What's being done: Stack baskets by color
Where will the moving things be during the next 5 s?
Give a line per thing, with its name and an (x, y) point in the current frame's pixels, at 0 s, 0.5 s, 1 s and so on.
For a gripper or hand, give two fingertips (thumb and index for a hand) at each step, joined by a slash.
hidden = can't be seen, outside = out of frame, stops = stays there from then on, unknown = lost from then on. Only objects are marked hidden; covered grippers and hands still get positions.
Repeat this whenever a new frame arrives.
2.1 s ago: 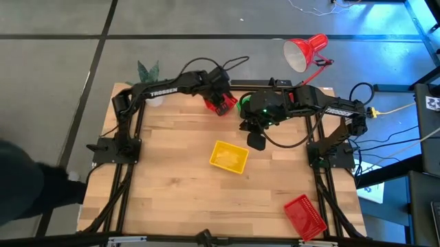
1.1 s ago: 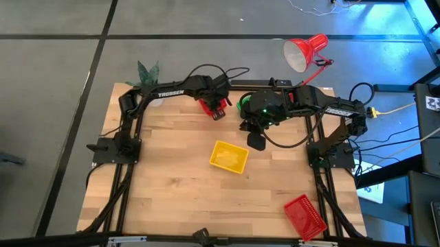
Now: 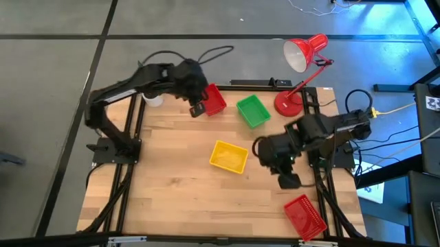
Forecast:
red plastic basket: (305, 218) (305, 218) (305, 218) (305, 218) (305, 218) (305, 218) (303, 217) (298, 212) (269, 180) (233, 141) (219, 103)
robot's left gripper: (203, 95)/(204, 98) (195, 103)/(196, 105) (192, 110)/(192, 114) (189, 112)/(190, 115) (189, 112)/(190, 115) (189, 112)/(190, 115) (189, 112)/(190, 115) (189, 112)/(189, 115) (179, 109)/(180, 112) (176, 105)/(177, 108) (174, 95)/(175, 98)
robot's right gripper: (272, 174)/(271, 171) (282, 184)/(281, 181) (289, 190)/(288, 187) (295, 199)/(292, 195) (295, 200)/(293, 196) (293, 204)/(291, 200) (291, 210)/(288, 206) (282, 200)/(282, 200) (271, 182)/(271, 182) (239, 126)/(239, 126) (221, 85)/(221, 85)

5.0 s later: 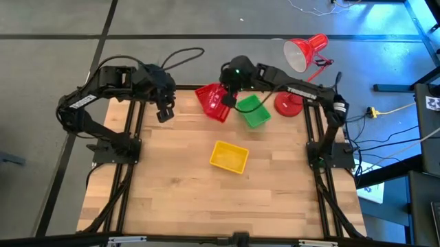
red plastic basket: (210, 99) (210, 100) (214, 101) (221, 105) stops
red plastic basket: (219, 103) (217, 93) (219, 97) (224, 102) (224, 102) (222, 103) stops
passerby's right hand: outside outside outside (59, 186)/(57, 198) (81, 114)/(83, 123) (101, 69)/(104, 76) (34, 49)/(34, 58) outside outside outside outside
passerby's left hand: outside outside outside outside outside outside (128, 26)/(135, 30) (85, 106)/(93, 108) (72, 134)/(80, 138) (19, 214)/(27, 215) outside
robot's left gripper: (174, 95)/(175, 98) (174, 86)/(175, 89) (174, 82)/(175, 84) (174, 82)/(175, 84) (174, 82)/(175, 84) (174, 82)/(175, 85) (176, 77)/(178, 79) (208, 80)/(209, 82) (218, 82)/(220, 84) (220, 88)/(221, 90) (211, 86)/(212, 88)
robot's right gripper: (221, 85)/(221, 85) (216, 77)/(216, 77) (215, 83)/(215, 83) (219, 88)/(219, 88) (219, 88)/(218, 86) (212, 83)/(211, 81) (218, 73)/(218, 73) (239, 58)/(239, 58) (245, 60)/(245, 60) (245, 59)/(245, 59) (251, 72)/(251, 72)

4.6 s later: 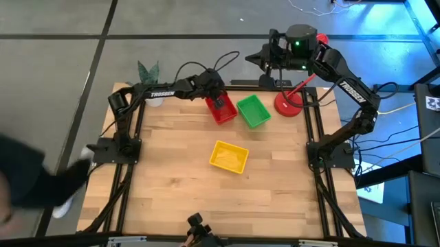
robot's left gripper: (219, 89)/(221, 91) (208, 86)/(209, 89) (189, 92)/(189, 93) (168, 99)/(168, 99) (152, 106)/(152, 106) (135, 113)/(135, 113) (139, 120)/(139, 120) (157, 123)/(157, 123) (169, 129)/(169, 129) (175, 134)/(175, 134) (175, 132)/(175, 132)
robot's right gripper: (245, 59)/(245, 59) (253, 73)/(253, 73) (272, 88)/(272, 88) (284, 108)/(284, 108) (290, 119)/(290, 119) (294, 127)/(294, 127) (296, 133)/(296, 133) (285, 134)/(285, 134) (278, 136)/(278, 136) stops

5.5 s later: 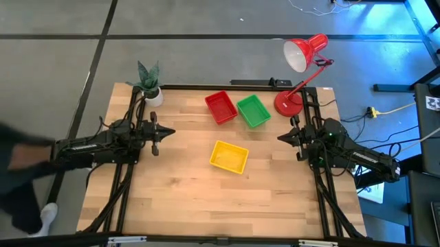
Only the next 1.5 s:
passerby's right hand: (67, 147)/(70, 155) (103, 92)/(102, 102) (126, 59)/(123, 69) (142, 36)/(138, 43)

